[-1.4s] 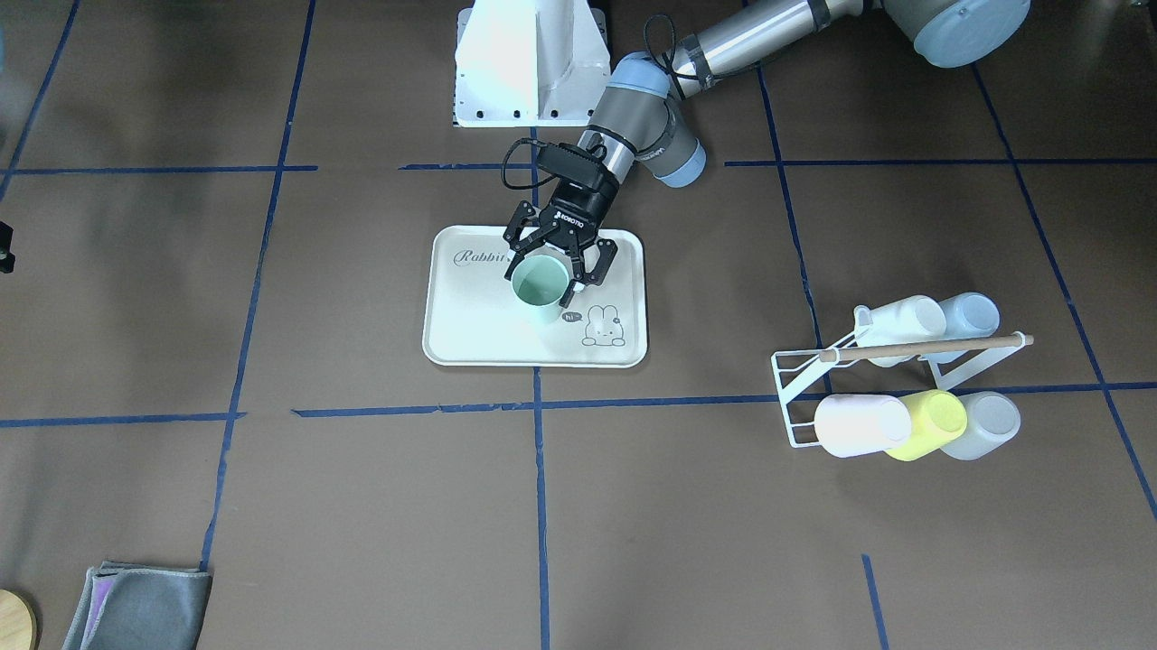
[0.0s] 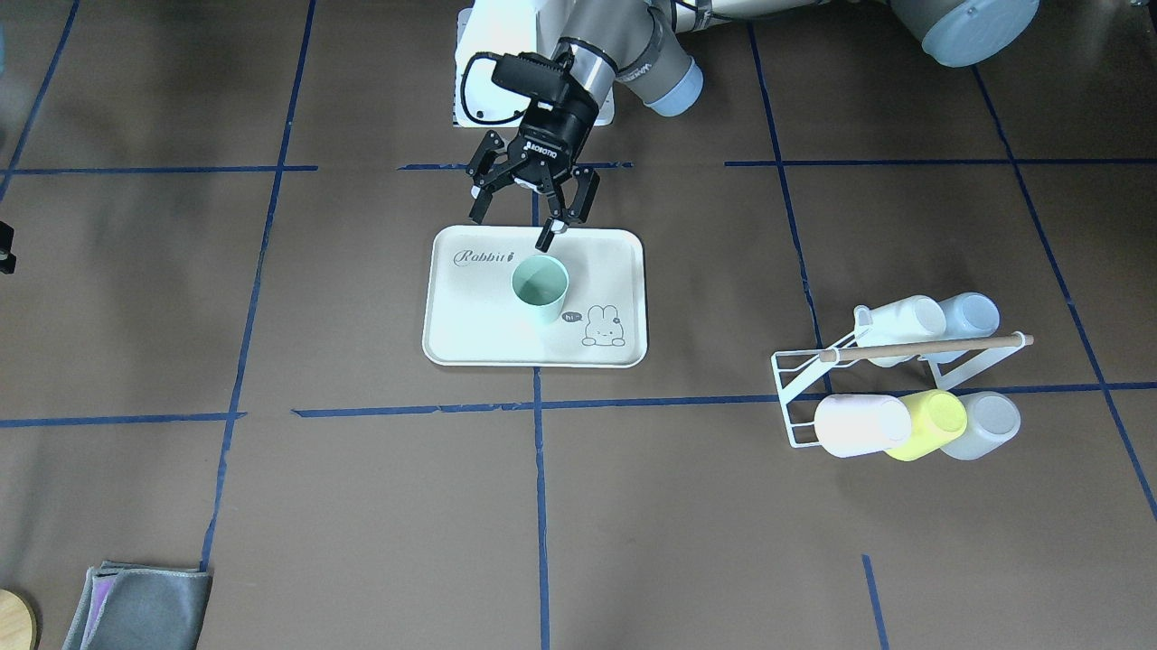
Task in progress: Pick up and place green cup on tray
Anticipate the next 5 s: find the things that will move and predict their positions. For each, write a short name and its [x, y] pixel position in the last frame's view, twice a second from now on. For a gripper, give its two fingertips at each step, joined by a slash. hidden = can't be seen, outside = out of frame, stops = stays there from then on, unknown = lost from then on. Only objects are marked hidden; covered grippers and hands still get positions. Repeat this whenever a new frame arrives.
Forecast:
robot's left gripper: [536, 250]/[475, 224] [562, 257]/[495, 233] [713, 301]/[628, 271] [991, 326]/[883, 294] outside/[1111, 272] outside outside outside outside stops
robot's right gripper: [12, 268]/outside [10, 268]/outside [1, 269]/outside outside outside outside outside outside outside outside outside

